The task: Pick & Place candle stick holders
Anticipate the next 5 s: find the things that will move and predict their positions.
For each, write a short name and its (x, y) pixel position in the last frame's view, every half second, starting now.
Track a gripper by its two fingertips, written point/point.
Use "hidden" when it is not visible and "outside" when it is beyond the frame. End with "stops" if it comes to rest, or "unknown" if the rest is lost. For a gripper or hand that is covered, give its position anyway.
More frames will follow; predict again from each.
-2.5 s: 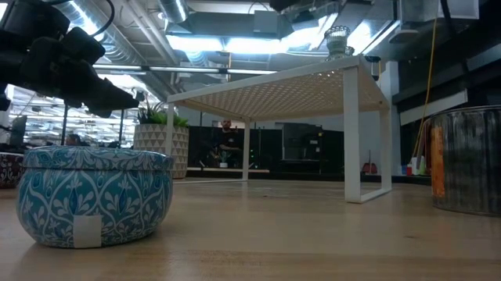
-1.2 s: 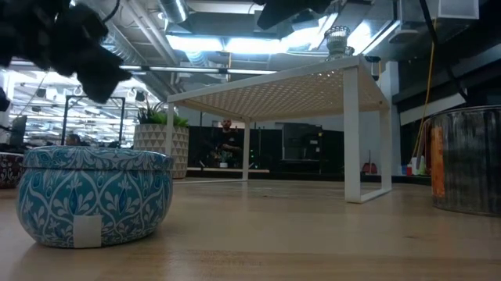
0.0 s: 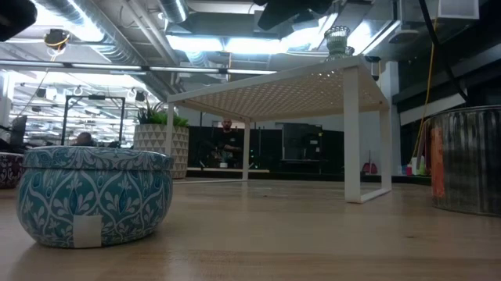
ribbed glass candlestick holder: hidden hidden hidden hidden (16, 35) (92, 20) (186, 25) (216, 46) (220, 56) (223, 61) (226, 66)
robot's left gripper: outside outside outside outside outside outside outside (206, 41)/(204, 41) (207, 34)/(206, 34) (216, 40)/(214, 40) (220, 50)/(218, 50)
robot's right gripper: outside/(264, 19) outside/(263, 19) outside/(261, 22) outside/(262, 22) outside/(285, 16) outside outside outside outside outside outside

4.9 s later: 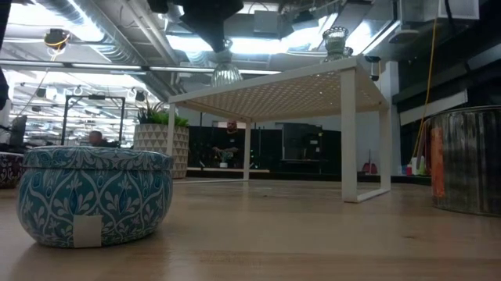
ribbed glass candlestick holder: (225, 66) (227, 67) (228, 68) (229, 68) (229, 68) (229, 68) (231, 65) (241, 38) (289, 12) (316, 29) (319, 35)
robot's left gripper: (220, 51)/(218, 51) (228, 50)/(224, 50) (225, 20)/(220, 18) (209, 22)/(207, 11) (219, 57)/(221, 45) (231, 71)/(235, 61) (239, 64)/(241, 59) (249, 27)/(250, 19) outside (327, 20)/(333, 10) (326, 27)/(331, 17)

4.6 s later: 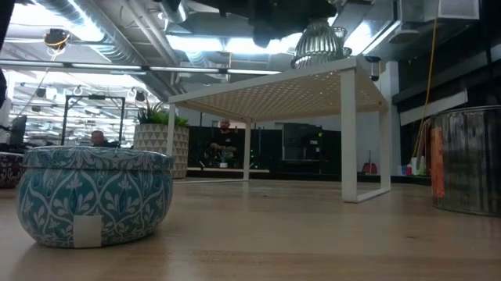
robot's left gripper: (327, 21)/(333, 10) (325, 27)/(332, 17) (326, 30)/(333, 19) (323, 24)/(334, 7) (270, 8)/outside outside (157, 18)/outside (159, 17)/outside (160, 17)/outside (161, 18)/outside (162, 18)/outside

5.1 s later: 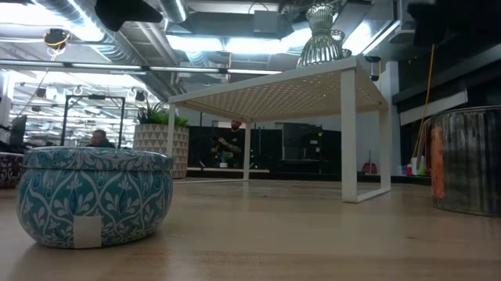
robot's left gripper: (162, 17)/outside (163, 16)/outside (162, 25)/outside (119, 29)/outside (74, 61)/(58, 30) (42, 83)/(30, 62) (3, 123)/outside outside/(1, 145) outside outside outside
robot's right gripper: outside/(407, 3) (432, 6)/(408, 16) (450, 11)/(418, 21) (450, 24)/(418, 34) stops

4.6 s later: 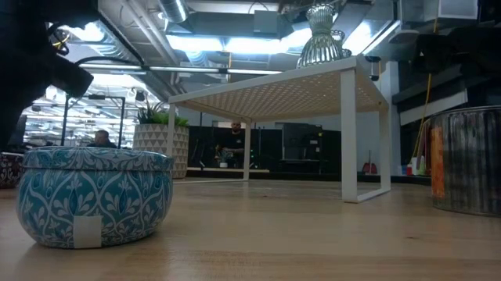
dark red patterned tin: (4, 170) (4, 170) (8, 171) (22, 170) (53, 169) (74, 160) (65, 156) (102, 107) (154, 47) (207, 31) (247, 52)
robot's left gripper: outside outside (3, 173)/(6, 177) (9, 183)/(19, 189) (47, 190)/(52, 191) (66, 176)/(75, 168) (55, 172)/(69, 161) (98, 137)/(107, 117) (159, 71)/(166, 44) (210, 50)/(216, 27) (249, 68)/(254, 53)

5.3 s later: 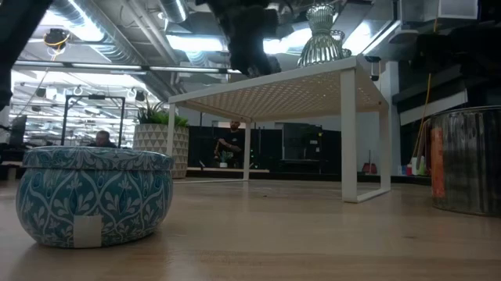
dark red patterned tin: (262, 69) (272, 76) (276, 78) hidden hidden hidden hidden hidden hidden hidden hidden
robot's left gripper: (262, 83)/(266, 73) (284, 89)/(290, 79) (288, 90)/(294, 82) (286, 100)/(292, 94) (284, 102)/(292, 95) (283, 92)/(291, 82) (244, 72)/(248, 55) (215, 52)/(213, 32) (216, 28)/outside outside outside

